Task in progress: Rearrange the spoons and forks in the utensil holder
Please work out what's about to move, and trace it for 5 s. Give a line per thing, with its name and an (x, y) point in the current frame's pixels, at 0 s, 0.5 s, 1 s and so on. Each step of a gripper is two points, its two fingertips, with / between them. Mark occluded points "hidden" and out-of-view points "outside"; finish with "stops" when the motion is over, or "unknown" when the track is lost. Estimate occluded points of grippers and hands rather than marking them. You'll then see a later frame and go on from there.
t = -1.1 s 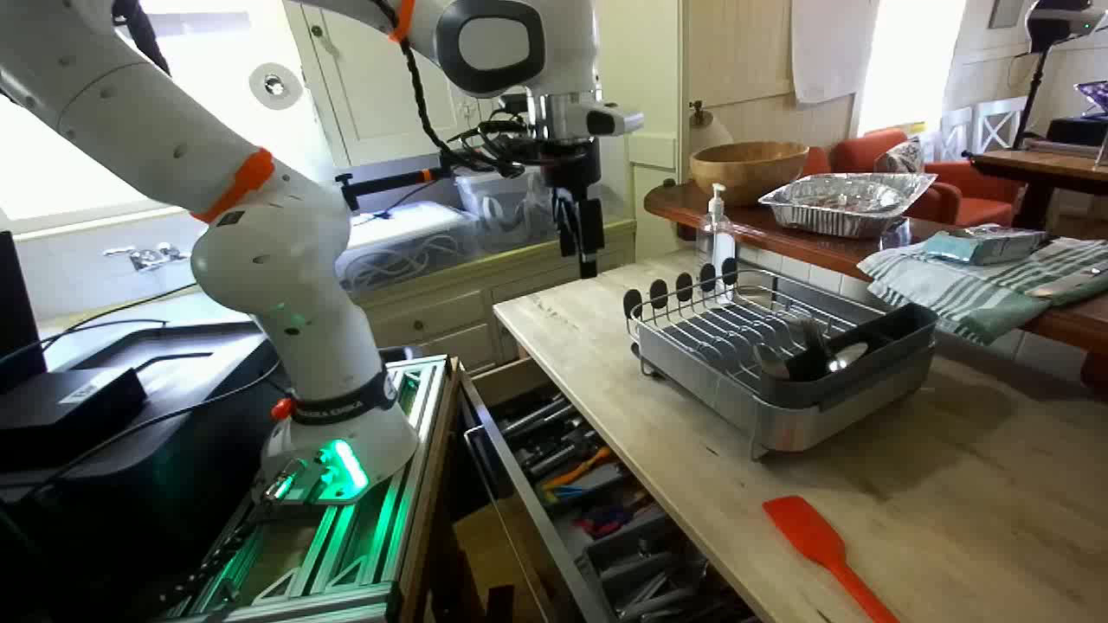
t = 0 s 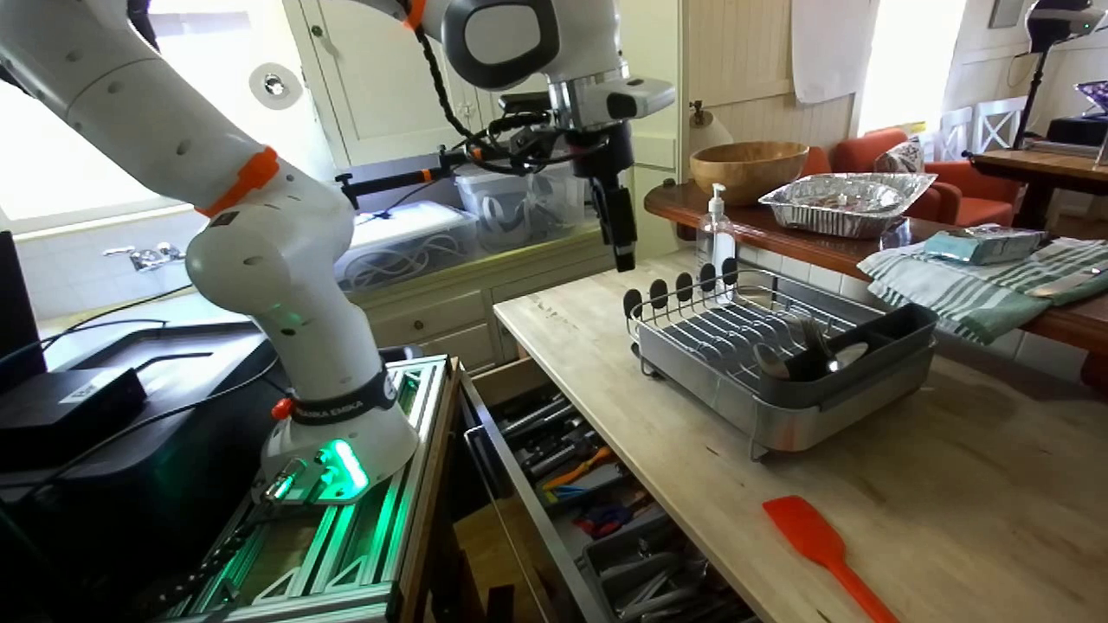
silver fork: (819, 348) (819, 348) (819, 348) (819, 348) (819, 348) (821, 347) (831, 338) (841, 329) (863, 315) (893, 307) (904, 312)
gripper: (626, 270)/(612, 246) (699, 272)/(687, 239) (760, 282)/(749, 247) (778, 312)/(772, 275) (787, 332)/(784, 291) (802, 330)/(798, 289) (814, 326)/(809, 285) (825, 318)/(817, 277) (846, 303)/(835, 264) (880, 296)/(865, 256) (919, 299)/(900, 258)

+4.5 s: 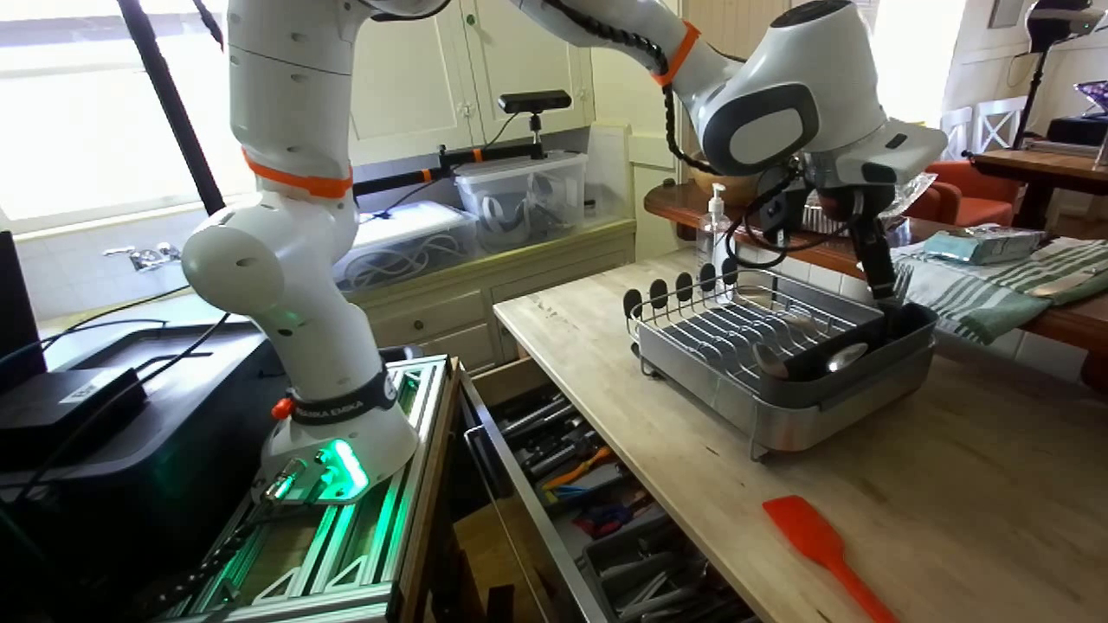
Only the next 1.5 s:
silver fork: (895, 306) (904, 312) (914, 317) (921, 322)
gripper: (883, 296)/(867, 256) (921, 299)/(902, 258) (928, 293)/(909, 252) (912, 282)/(894, 242)

